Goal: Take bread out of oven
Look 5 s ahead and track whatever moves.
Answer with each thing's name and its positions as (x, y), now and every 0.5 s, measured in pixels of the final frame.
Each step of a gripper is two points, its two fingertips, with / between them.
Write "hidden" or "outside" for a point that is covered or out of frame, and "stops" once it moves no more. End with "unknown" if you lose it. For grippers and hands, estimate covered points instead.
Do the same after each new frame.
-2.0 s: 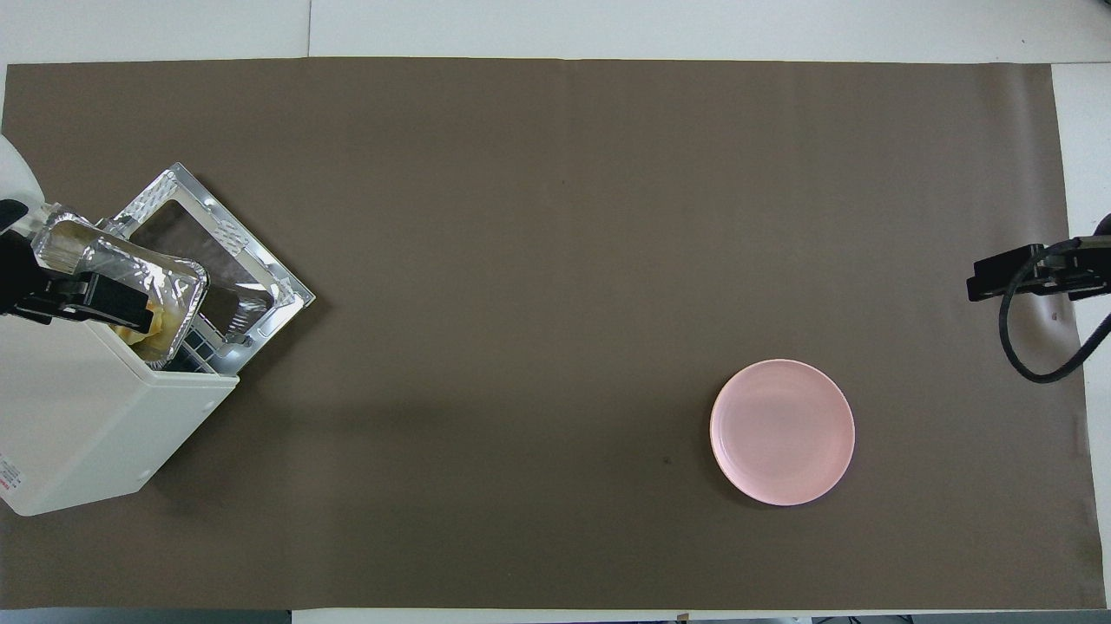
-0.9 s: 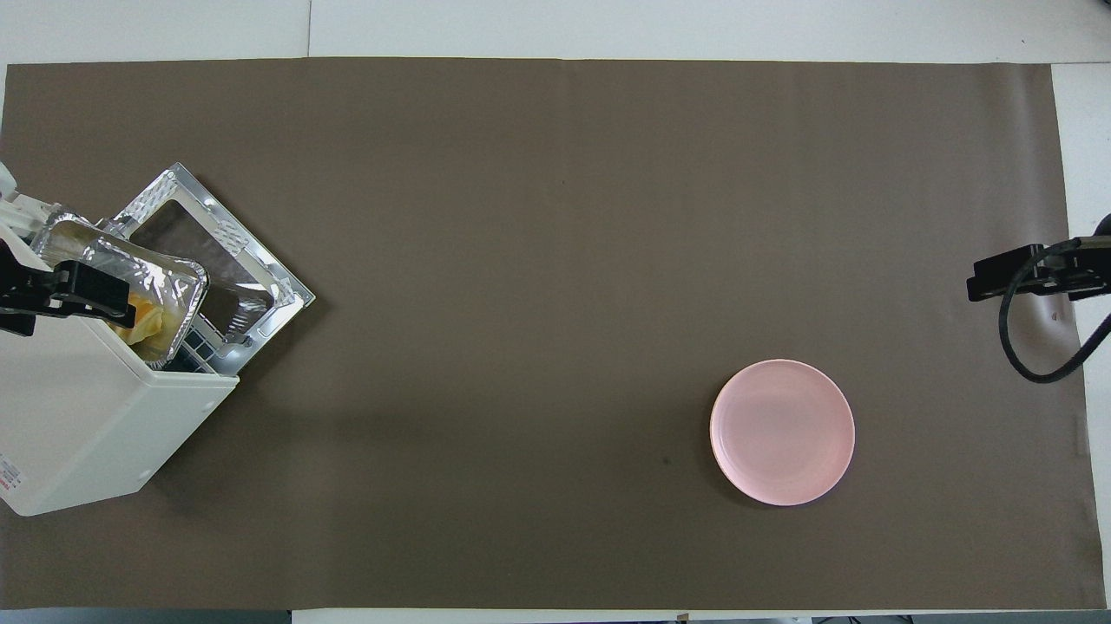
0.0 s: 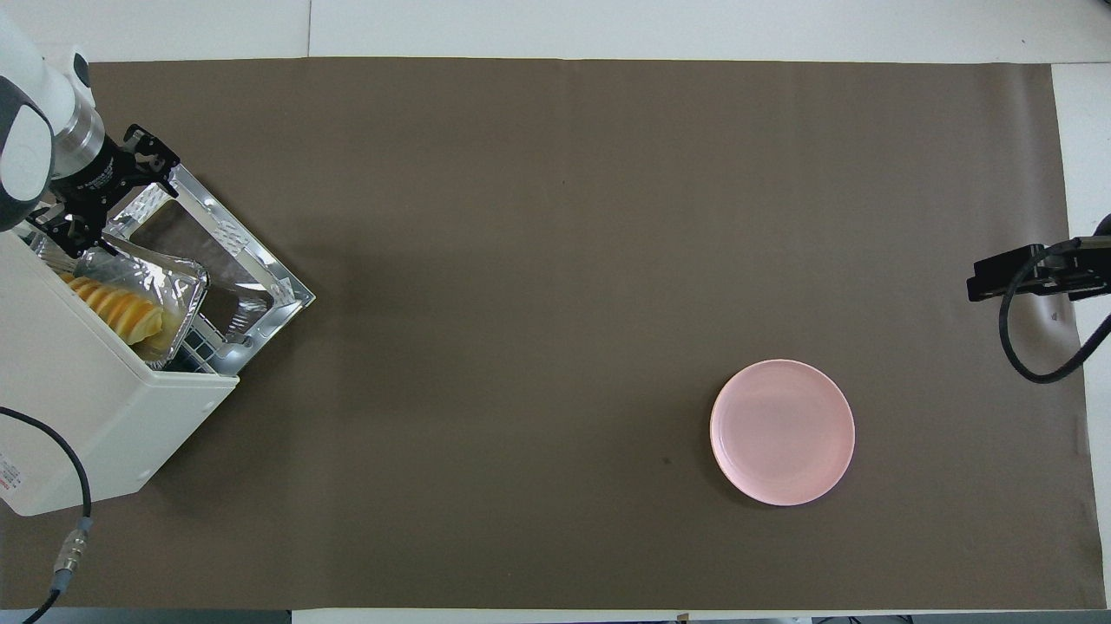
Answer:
foil tray: (116, 289) (116, 289) (116, 289) (129, 287) (208, 257) (397, 254) (551, 292) (592, 321) (605, 339) (607, 351) (608, 352)
ridged golden bread roll: (111, 307) (111, 307) (111, 307) (121, 303) (199, 265) (388, 251) (536, 281) (576, 305) (588, 323) (590, 335) (590, 336)
robot's left gripper: (162, 191)/(106, 244) (155, 214)/(119, 272) (168, 239)/(143, 279) (165, 261)/(163, 264) (248, 219)/(247, 220) (453, 231)/(452, 231) (600, 307)/(599, 307) (639, 333)/(638, 333) (649, 354)/(648, 354) (665, 336)/(616, 341) (553, 248)/(481, 271)
robot's right gripper: (1069, 288)/(975, 289) (1069, 288)/(975, 289) (1069, 288)/(975, 289) (1069, 288)/(975, 289) (1069, 288)/(975, 289) (1069, 288)/(975, 289) (1069, 288)/(975, 289) (1069, 288)/(975, 289) (1070, 288)/(976, 289) (1070, 278)/(977, 279) (941, 267)/(856, 278)

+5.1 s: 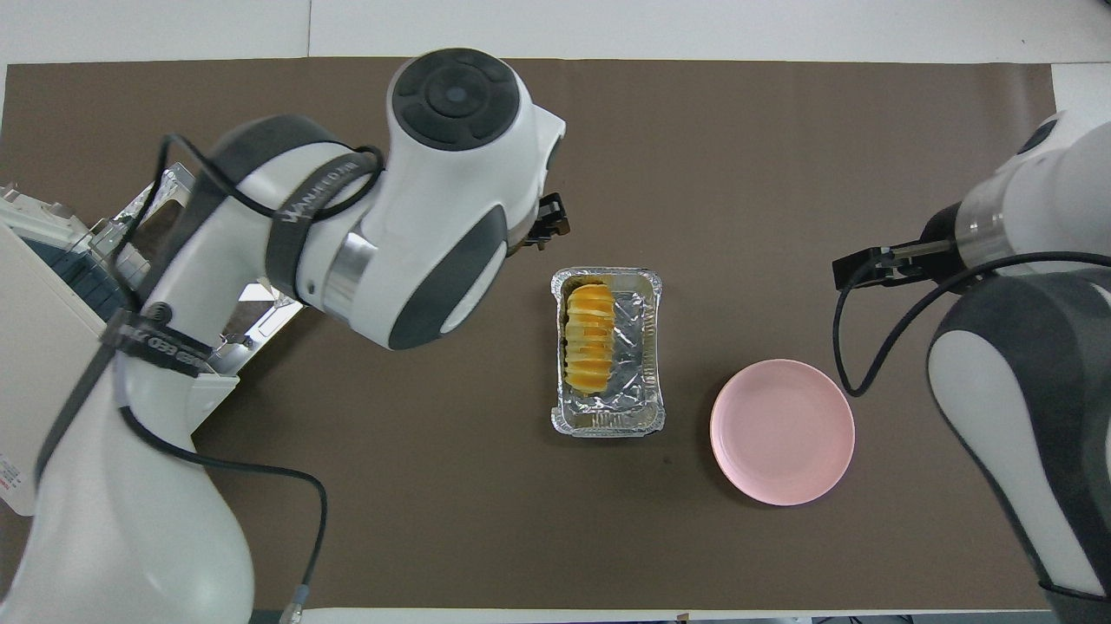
foil tray: (608, 352) (608, 352) (608, 352) (609, 351) (618, 346) (715, 293) (796, 260) (789, 268) stops
ridged golden bread roll: (590, 336) (590, 336) (590, 336) (592, 336) (602, 333) (694, 281) (772, 248) (764, 257) stops
robot's left gripper: (528, 238)/(455, 263) (258, 246)/(167, 263) (174, 326)/(78, 338) (186, 331)/(91, 337) (191, 333)/(97, 333) (175, 324)/(82, 320) (171, 317)/(80, 315) (175, 319)/(86, 317) (166, 318)/(76, 316) stops
robot's right gripper: (920, 271)/(836, 281) (745, 314)/(674, 326) (689, 338)/(627, 344) (678, 366)/(637, 368) (663, 367)/(661, 367) (767, 306)/(766, 306) (829, 282)/(828, 282) (827, 294)/(821, 294) (855, 269)/(804, 272) (823, 275)/(764, 281) (813, 288)/(760, 292)

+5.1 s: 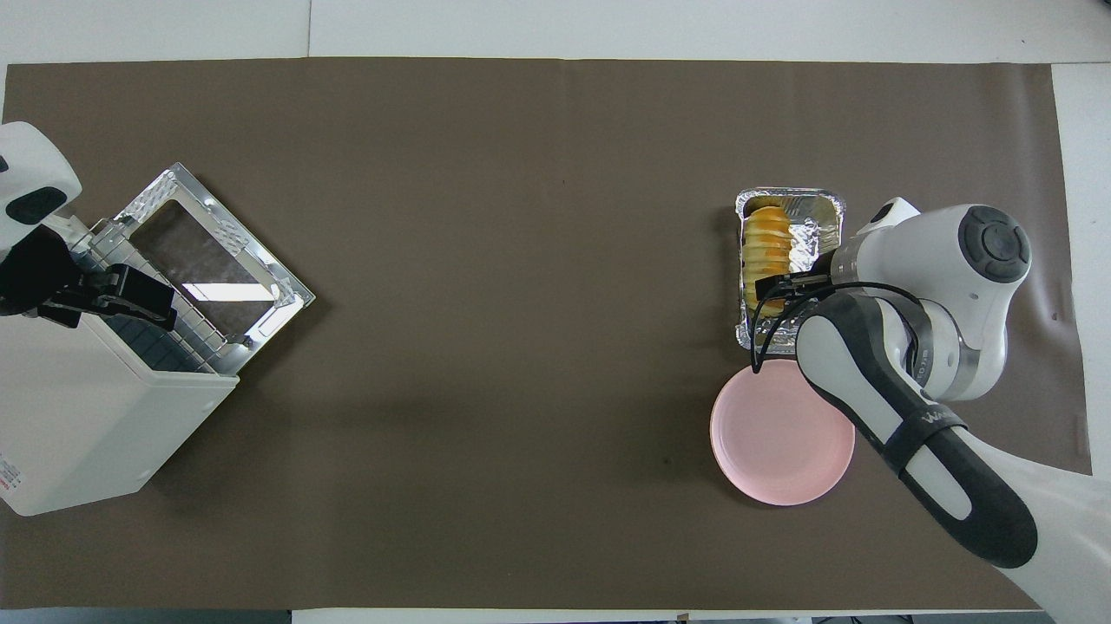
ridged golden bread roll: (766, 260) (774, 258) (799, 257) (818, 366) (800, 442) (793, 432) (787, 436) stops
robot's right gripper: (810, 288)/(761, 293) (787, 287)/(778, 288) (811, 283)/(804, 283) (836, 399)/(829, 399) (815, 470)/(808, 470) (805, 461)/(799, 461) (802, 466)/(795, 465) (832, 439)/(775, 437) (951, 342)/(868, 345) (1051, 245)/(952, 252) (1073, 258)/(971, 264)

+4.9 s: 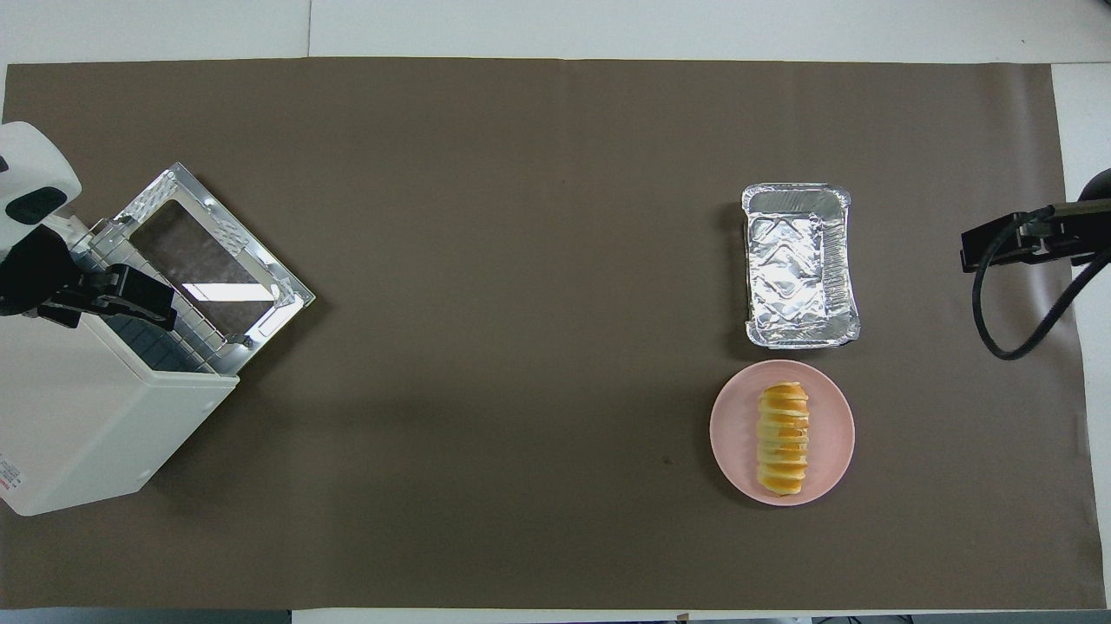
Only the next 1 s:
robot's right gripper: (1072, 253)/(970, 260) (1060, 272)/(961, 277) (1048, 268)/(951, 274)

